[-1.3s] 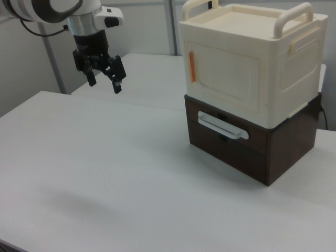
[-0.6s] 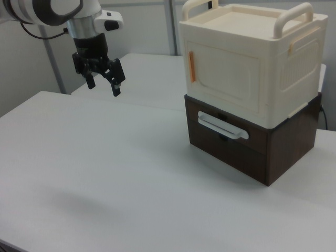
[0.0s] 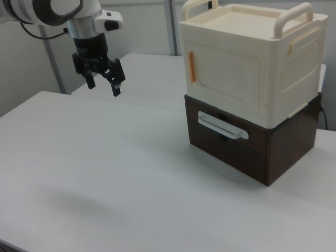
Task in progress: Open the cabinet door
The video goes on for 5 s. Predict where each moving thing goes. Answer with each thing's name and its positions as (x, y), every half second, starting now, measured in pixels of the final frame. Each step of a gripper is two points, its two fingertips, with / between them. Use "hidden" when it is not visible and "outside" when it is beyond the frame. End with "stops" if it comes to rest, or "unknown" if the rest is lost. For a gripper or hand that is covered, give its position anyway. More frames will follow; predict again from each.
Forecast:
gripper: (117, 95)/(94, 88) (118, 94)/(93, 89) (132, 87)/(108, 83) (138, 74)/(123, 72) (151, 59)/(139, 57) (165, 56)/(153, 54) (181, 57)/(169, 54) (191, 56)/(179, 54) (194, 55)/(182, 53) (196, 57)/(184, 55) (193, 56)/(188, 54)

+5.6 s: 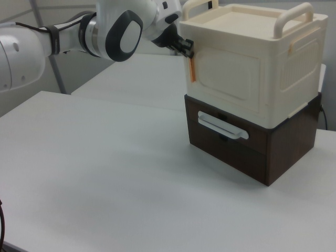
cream cabinet door with copper handle: (224, 75) (221, 77) (217, 79) (213, 84) (210, 88) (210, 92) (210, 95) (213, 99) (220, 104) (227, 109) (236, 113)
gripper: (192, 55)/(189, 55) (185, 61)/(182, 60) (178, 66)/(175, 65) (178, 77)/(167, 73) (191, 85)/(166, 78) (204, 93)/(178, 83) (190, 82)/(166, 69) (188, 91)/(166, 78) (208, 103)/(183, 90) (212, 101)/(186, 88) (173, 82)/(146, 71)

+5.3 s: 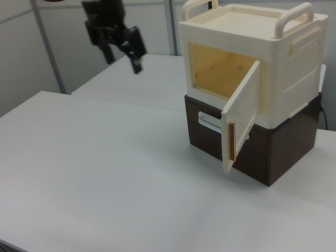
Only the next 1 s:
gripper: (138, 71)/(113, 63) (112, 86)/(89, 79) (122, 92)/(98, 86)

